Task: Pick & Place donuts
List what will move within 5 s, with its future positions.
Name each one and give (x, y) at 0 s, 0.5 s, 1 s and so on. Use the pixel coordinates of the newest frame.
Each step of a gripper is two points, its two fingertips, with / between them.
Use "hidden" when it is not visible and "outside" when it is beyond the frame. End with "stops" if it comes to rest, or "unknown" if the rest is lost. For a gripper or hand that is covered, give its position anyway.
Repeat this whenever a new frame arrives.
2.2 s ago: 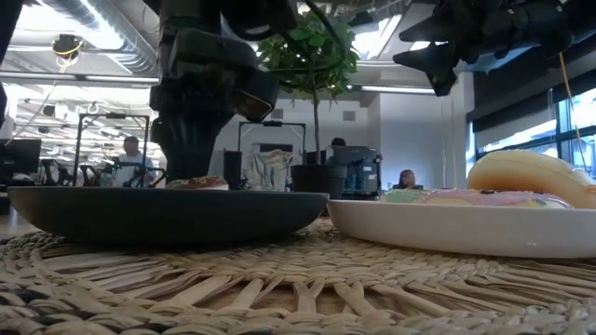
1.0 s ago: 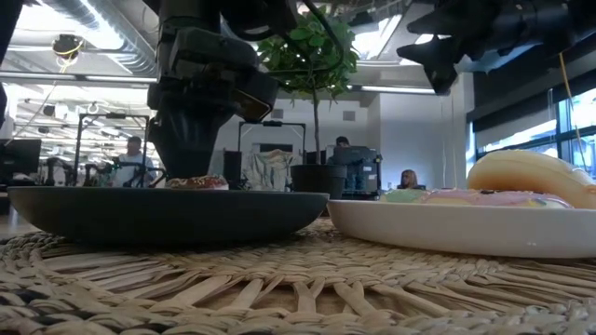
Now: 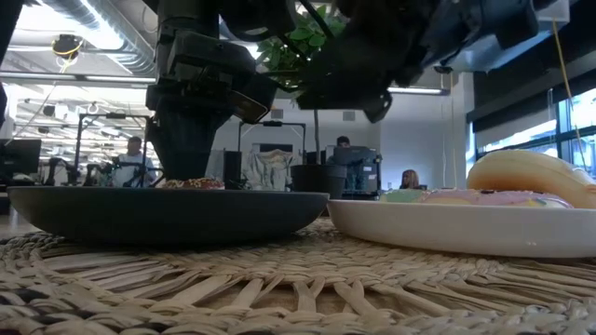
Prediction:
chocolate donut with sprinkles: (192, 191) (189, 192) (186, 192) (199, 191) (213, 188) (211, 191) hidden hidden hidden hidden hidden
robot's left gripper: (187, 202)/(193, 198) (185, 202)/(190, 199) (183, 202)/(188, 199) (194, 201)/(201, 198) (207, 200)/(214, 195) (205, 201)/(212, 197) (206, 173)/(213, 167) (212, 100)/(218, 90) (160, 42)/(161, 24) (23, 102)/(30, 88) outside
robot's right gripper: (295, 84)/(297, 107) (236, 124)/(249, 140) (220, 128)/(238, 147) (227, 142)/(248, 156) (206, 152)/(229, 165) (197, 166)/(221, 174) (204, 171)/(228, 176) (265, 97)/(279, 106) (416, 90)/(412, 106) (463, 83)/(460, 97) (451, 83)/(451, 96)

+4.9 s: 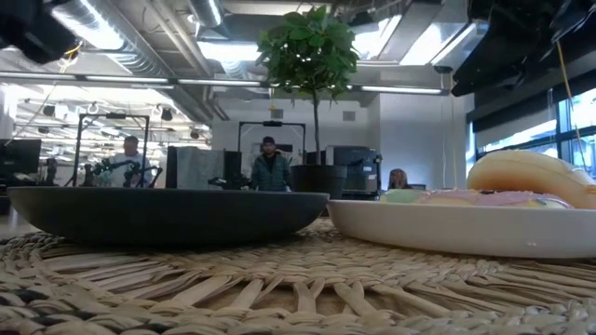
pale donut with smooth brown icing: hidden hidden hidden hidden hidden hidden hidden (61, 136) (145, 148) (154, 189) (160, 189)
robot's left gripper: outside outside outside outside outside outside outside (72, 103)/(76, 100) (135, 168)/(136, 168) (150, 194)/(152, 194) (144, 196)/(151, 194)
robot's right gripper: (454, 82)/(453, 95) (446, 88)/(446, 99) (446, 88)/(446, 99) (446, 88)/(446, 99) (446, 87)/(446, 99) (446, 88)/(446, 99) (446, 87)/(446, 99) (441, 84)/(442, 95) stops

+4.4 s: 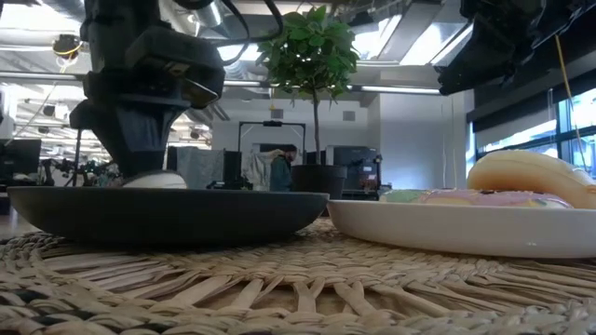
pale donut with smooth brown icing: (153, 189) (159, 189) (165, 190) (165, 190) (161, 190) (160, 190) (162, 190) (162, 191) hidden hidden hidden
robot's left gripper: (149, 195)/(151, 194) (142, 195)/(147, 194) (152, 196)/(166, 193) (151, 196)/(165, 192) (143, 197)/(158, 193) (148, 197)/(163, 193) (149, 196)/(164, 193) (149, 196)/(165, 191) (148, 196)/(164, 191) (152, 172)/(167, 165) (125, 81)/(132, 56)
robot's right gripper: (438, 84)/(440, 94) (439, 84)/(440, 94) (423, 65)/(425, 78) (349, 83)/(348, 99) (216, 71)/(227, 91) (156, 142)/(177, 153) (155, 155)/(179, 161) (159, 168)/(182, 173) (156, 175)/(179, 179) (185, 149)/(203, 155) (347, 92)/(343, 98)

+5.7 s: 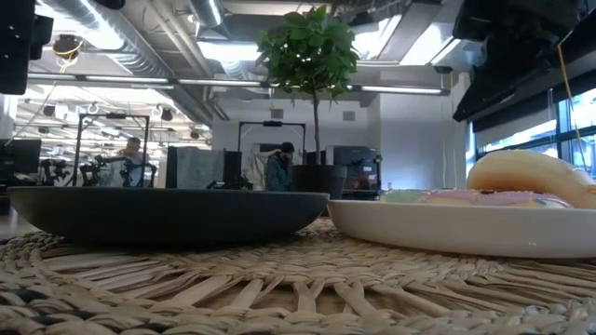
orange-topped donut: hidden hidden hidden hidden (79, 109) (183, 144) (180, 174) (176, 173) (168, 185) (160, 197) (162, 202)
robot's left gripper: (13, 88)/(14, 43) outside outside outside (117, 114)/(119, 110) (178, 156)/(179, 155) (177, 184)/(178, 183) (173, 184)/(173, 184) (158, 208)/(158, 208) (150, 212)/(153, 211) (148, 213)/(160, 209)
robot's right gripper: (460, 112)/(456, 121) (457, 109)/(453, 118) (457, 109)/(453, 118) (457, 109)/(453, 119) (447, 109)/(447, 117) (447, 108)/(447, 117) (447, 108)/(447, 117) (447, 108)/(447, 117) (445, 108)/(446, 116) (445, 108)/(446, 116) (430, 97)/(432, 107)

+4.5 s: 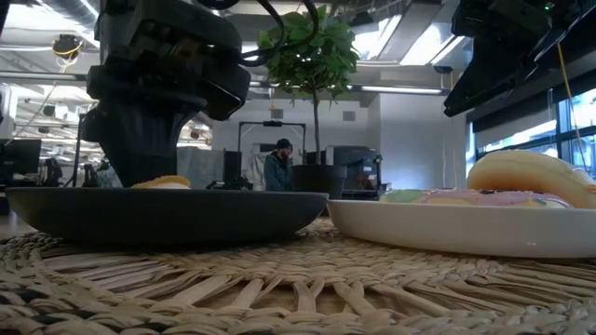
robot's left gripper: (150, 212)/(153, 211) (148, 213)/(160, 209) (160, 190)/(175, 183) (158, 167)/(169, 168) (216, 167)/(228, 167) (246, 167)/(256, 168) (253, 170)/(270, 169) (283, 163)/(299, 162) (300, 173)/(313, 171) (292, 200)/(306, 201) (297, 203)/(306, 203)
robot's right gripper: (445, 108)/(446, 116) (430, 97)/(432, 107) (427, 105)/(429, 114) (425, 105)/(428, 114) (417, 107)/(423, 115) (412, 111)/(420, 118) stops

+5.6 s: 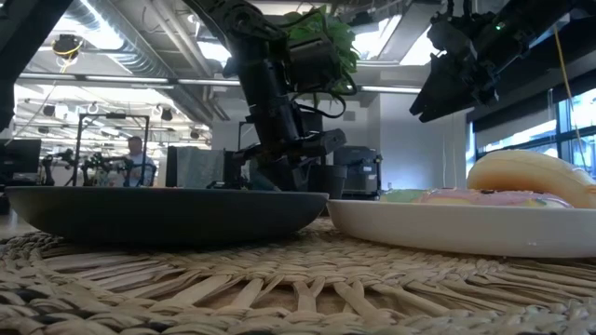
yellow donut with dark speckled icing: hidden (302, 195) (342, 119) (372, 68) (380, 102) (390, 178) stops
robot's left gripper: (300, 203)/(303, 203) (305, 191)/(305, 191) (348, 102)/(349, 102) (373, 28)/(373, 28) (398, 53)/(398, 53) (399, 147)/(399, 147) (398, 164)/(403, 160) (390, 159)/(408, 146) (370, 83)/(387, 67) (352, 69)/(365, 57) (348, 78)/(361, 66)
robot's right gripper: (410, 114)/(419, 121) (414, 118)/(423, 124) (416, 121)/(425, 126) (417, 122)/(425, 126) (419, 123)/(426, 127) (420, 124)/(427, 128) (420, 124)/(427, 128) (420, 124)/(427, 128) (459, 155)/(470, 158) (480, 177)/(494, 176) (491, 209)/(504, 203)

